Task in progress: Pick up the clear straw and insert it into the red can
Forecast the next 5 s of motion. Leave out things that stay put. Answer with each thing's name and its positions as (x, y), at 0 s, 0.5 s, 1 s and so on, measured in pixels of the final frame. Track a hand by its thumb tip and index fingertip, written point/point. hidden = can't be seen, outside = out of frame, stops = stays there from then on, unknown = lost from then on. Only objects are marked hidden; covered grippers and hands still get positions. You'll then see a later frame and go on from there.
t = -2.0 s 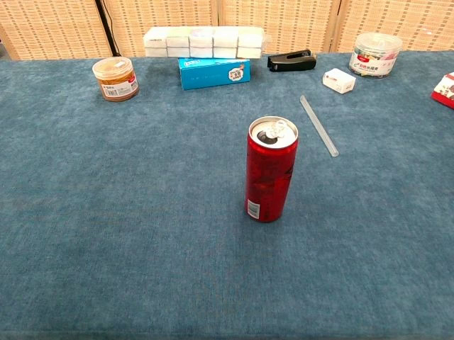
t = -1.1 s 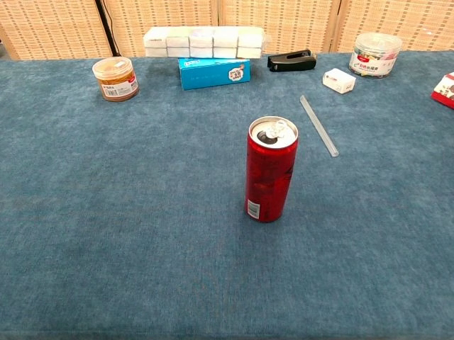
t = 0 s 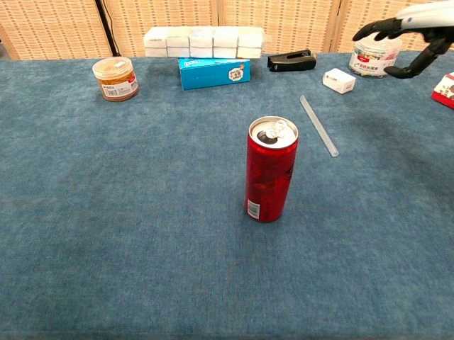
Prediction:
clear plastic straw: (319, 125) (319, 125) (319, 125) (319, 125) (319, 125) (342, 127) (357, 133) stops
five-fingered robot hand: (385, 69)/(354, 39) (338, 82)/(313, 70) (322, 97)/(299, 91) (310, 114)/(287, 110) (321, 113)/(301, 111) (354, 103)/(341, 108) (391, 99)/(380, 110) (401, 120)/(360, 86) (363, 135)/(330, 108) (356, 146)/(329, 124) (358, 150)/(335, 132)

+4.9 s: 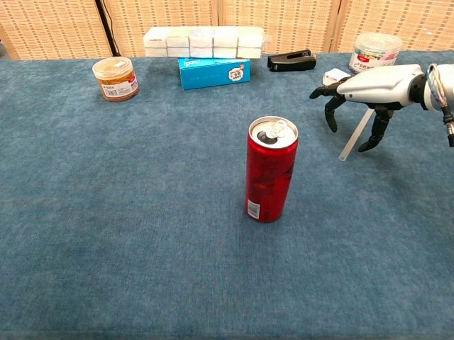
clear plastic straw: (357, 133) (357, 133) (357, 133) (356, 133) (356, 133) (359, 132) (365, 110) (392, 66) (433, 23) (432, 22) (421, 15)
five-fingered robot hand: (359, 150)/(335, 131) (356, 147)/(338, 134) (355, 150)/(340, 137) (351, 148)/(342, 141) (349, 149)/(343, 144) (348, 147)/(345, 140) (353, 122)/(348, 114) (379, 65)/(377, 54) (424, 3)/(427, 0) (432, 0)/(435, 0) (426, 0)/(429, 0)

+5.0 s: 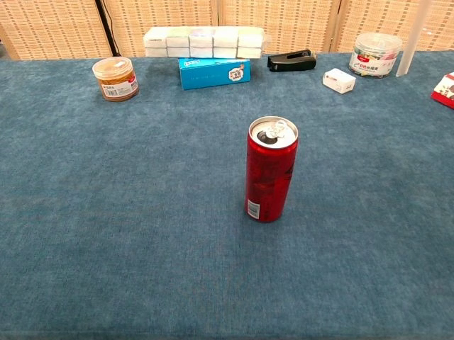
clear plastic straw: (421, 15) (373, 25) (320, 38) (310, 40) (294, 41) (266, 50) (254, 58) (262, 56) (263, 56) (265, 60) (267, 62)
five-fingered robot hand: (426, 0)/(429, 0) (378, 0)/(382, 0) (320, 0)/(324, 0) (308, 0)/(313, 0) (292, 0)/(297, 0) (260, 0)/(266, 0) (244, 0)/(251, 0) (254, 0)/(260, 0) (255, 0)/(261, 0) (258, 0)/(263, 0) (260, 0)/(265, 0)

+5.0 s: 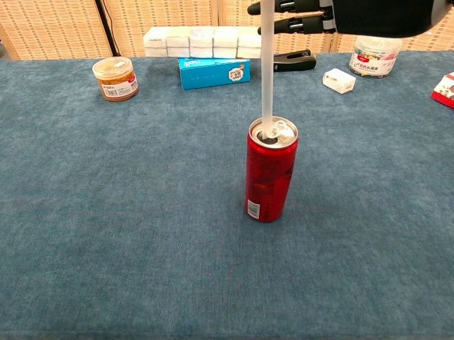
clear plastic straw: (267, 62) (274, 61) (269, 68) (268, 75) (269, 88) (272, 107) (274, 121) (273, 135) (268, 148) (266, 154) (266, 154)
five-fingered robot hand: (260, 0)/(265, 0) (267, 0)/(273, 0) (264, 1)/(269, 0) (266, 13)/(268, 6) (269, 42)/(270, 34) (274, 78)/(274, 69) (276, 102)/(276, 92) (277, 112)/(272, 104) (288, 88)/(262, 90) (329, 68)/(292, 34) outside

